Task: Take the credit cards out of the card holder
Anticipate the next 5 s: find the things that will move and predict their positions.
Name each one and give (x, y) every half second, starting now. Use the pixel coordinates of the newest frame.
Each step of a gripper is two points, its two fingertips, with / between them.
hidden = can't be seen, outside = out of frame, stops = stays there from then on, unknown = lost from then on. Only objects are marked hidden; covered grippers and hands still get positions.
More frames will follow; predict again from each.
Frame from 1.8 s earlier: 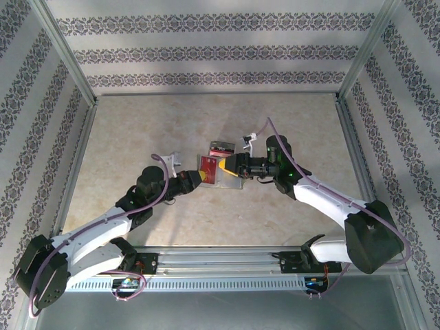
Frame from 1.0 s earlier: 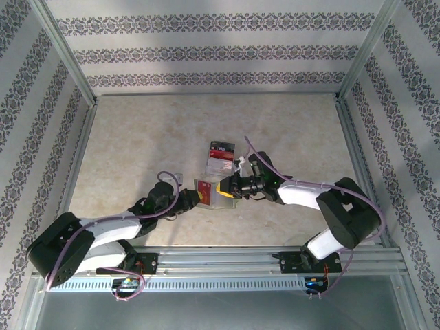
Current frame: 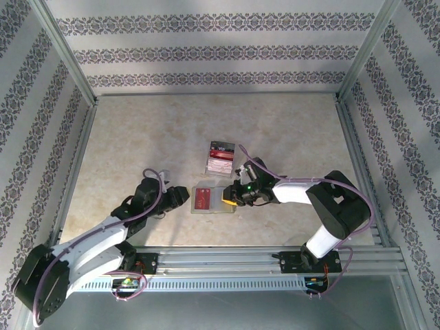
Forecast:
robot's left gripper: (186, 194)/(189, 192) (192, 195)/(193, 195) stops
robot's right gripper: (222, 199)/(225, 200) (211, 191)/(215, 193) (209, 197)/(214, 199) (209, 198)/(214, 200) (208, 197)/(213, 199) (207, 197)/(211, 199) (207, 197)/(210, 199) (206, 196)/(209, 198) (205, 196)/(207, 197) (206, 195)/(207, 196) (208, 197)/(208, 197)

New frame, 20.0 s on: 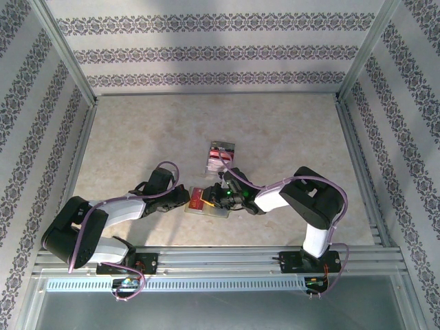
red VIP credit card: (197, 199) (199, 200) (199, 201) (199, 200) (199, 200) (200, 200) (201, 200) (212, 201) (228, 185) (229, 175) (227, 172)
robot's left gripper: (189, 198)/(190, 198) (189, 198)/(190, 198) (190, 198)/(190, 198) (193, 197)/(193, 197) (194, 197)/(194, 197) (194, 197)/(194, 197) (194, 197)/(194, 197) (194, 197)/(194, 197) (195, 179)/(203, 177) (200, 152)/(210, 165) (217, 162)/(220, 175)
robot's right gripper: (201, 198)/(203, 200) (203, 199)/(205, 200) (205, 200)/(206, 201) (205, 201)/(206, 201) (206, 200)/(207, 201) (206, 200)/(208, 201) (207, 200)/(208, 201) (217, 202)/(217, 202) (233, 189)/(233, 189) (237, 167)/(237, 167) (232, 170)/(232, 170)

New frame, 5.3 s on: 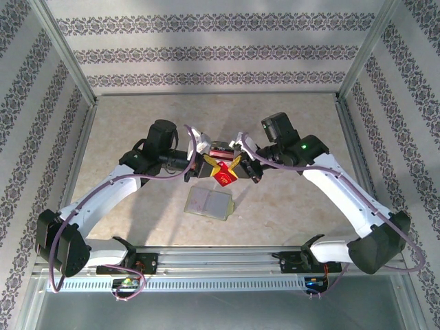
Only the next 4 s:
red VIP credit card: (225, 173) (223, 171) (222, 160) (221, 148) stops
robot's left gripper: (220, 169)/(220, 169) (219, 167)/(219, 167) (191, 157)/(204, 172) (158, 178)/(179, 184) (155, 177)/(176, 182) (154, 177)/(176, 182) (154, 177)/(176, 181) (168, 191)/(184, 189) (176, 197)/(189, 193)
robot's right gripper: (229, 171)/(229, 171) (225, 171)/(225, 171) (228, 157)/(228, 157) (223, 150)/(223, 150) (223, 152)/(223, 152) (222, 151)/(222, 151) (221, 152)/(222, 146) (235, 144)/(245, 133) (247, 182)/(266, 181)

